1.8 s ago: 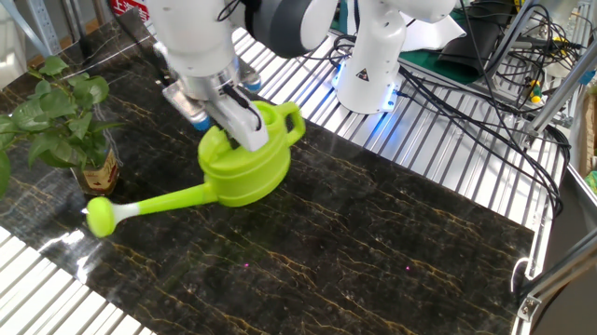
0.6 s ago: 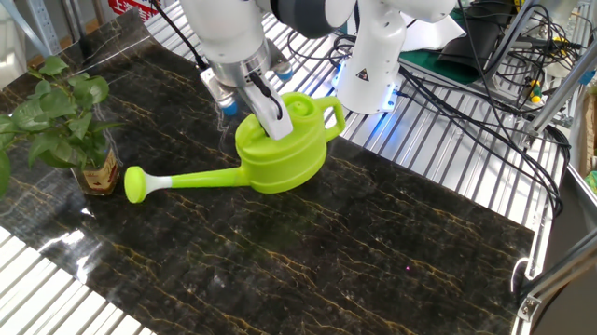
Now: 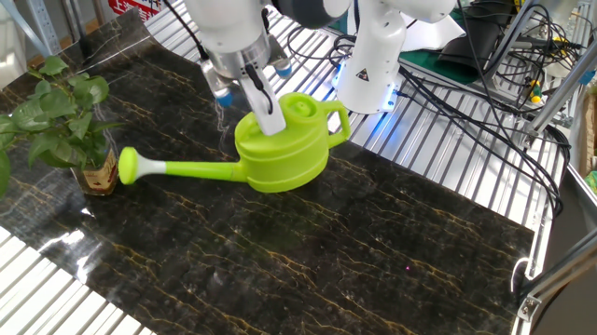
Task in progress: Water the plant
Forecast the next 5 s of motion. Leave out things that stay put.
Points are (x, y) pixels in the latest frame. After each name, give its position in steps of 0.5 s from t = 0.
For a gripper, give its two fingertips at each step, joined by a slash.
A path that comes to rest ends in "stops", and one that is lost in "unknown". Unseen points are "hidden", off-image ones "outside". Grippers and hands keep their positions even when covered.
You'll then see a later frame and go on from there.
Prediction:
green watering can: (264, 151) (266, 147) (270, 142) (274, 138) (276, 134) (273, 131) (270, 127) (267, 124) (265, 120) (263, 115) (261, 110)
gripper: (266, 123)/(270, 129) (268, 119)/(270, 126) (273, 115)/(273, 122) (277, 109)/(276, 116) (274, 102)/(274, 108) (270, 99)/(270, 106) (268, 99)/(268, 106) (263, 95)/(263, 103) (260, 91)/(259, 99) (261, 82)/(260, 90) (260, 77)/(260, 85)

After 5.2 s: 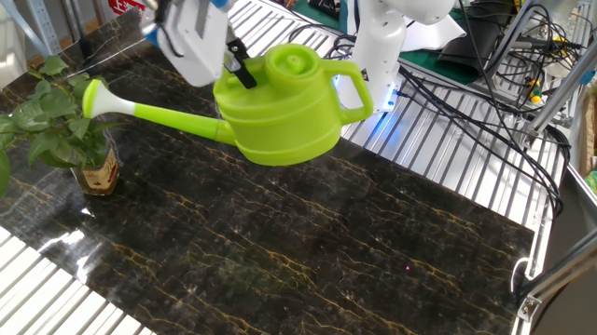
green watering can: (260, 108) (256, 104) (256, 100) (251, 96) (242, 93) (247, 89) (250, 88) (252, 86) (255, 85) (253, 83) (240, 75)
gripper: (255, 74)/(254, 83) (247, 71)/(247, 79) (246, 68)/(245, 77) (243, 67)/(243, 75) (230, 61)/(230, 69) (232, 59)/(232, 68) (233, 58)/(233, 67) (234, 58)/(234, 67) (233, 57)/(233, 66) (230, 56)/(230, 65) (210, 43)/(211, 53)

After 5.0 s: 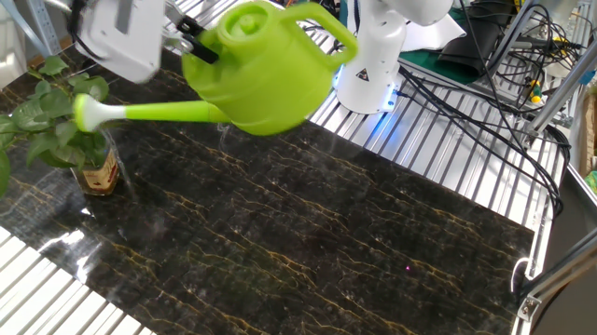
green watering can: (240, 75) (215, 68) (211, 65) (213, 67) (225, 86) (242, 114) (252, 141) (258, 155) (258, 167) (260, 173) (262, 178)
gripper: (211, 44)/(211, 53) (198, 37)/(199, 46) (197, 36)/(199, 45) (205, 39)/(208, 48) (235, 50)/(239, 59) (261, 81)/(267, 88) (268, 105)/(275, 111) (275, 119)/(282, 125) (271, 130)/(279, 135) (272, 138)/(280, 142) (273, 141)/(281, 146)

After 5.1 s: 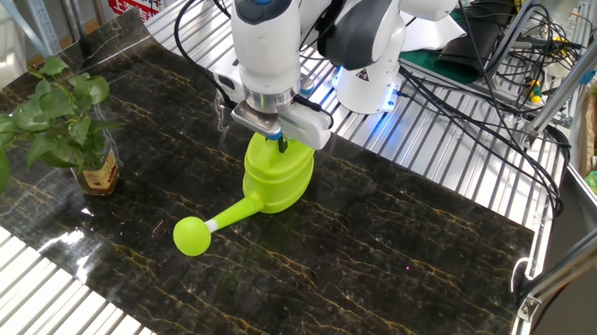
green watering can: (262, 180) (261, 183) (260, 187) (259, 190) (257, 193) (257, 195) (256, 195) (252, 199) (246, 208) (241, 215) (239, 219)
gripper: (273, 143)/(281, 147) (273, 145)/(281, 149) (271, 151)/(279, 155) (269, 153)/(277, 157) (269, 158)/(277, 162) (268, 159)/(276, 163) (268, 159)/(276, 163) (263, 164)/(271, 168) (257, 170)/(265, 174) (251, 181)/(259, 185) (251, 181)/(259, 185)

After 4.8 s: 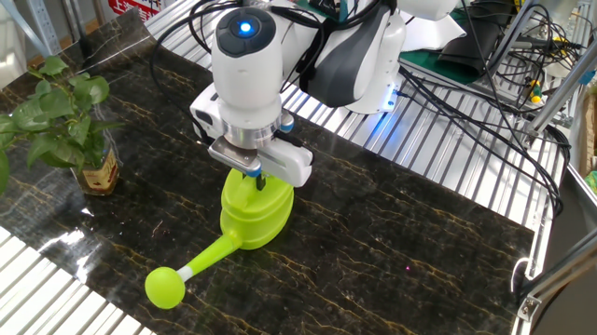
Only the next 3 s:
gripper: (251, 181)/(259, 185) (253, 180)/(261, 184) (253, 179)/(261, 184) (253, 179)/(261, 184) (239, 171)/(276, 192) (236, 164)/(275, 185) (233, 137)/(274, 159)

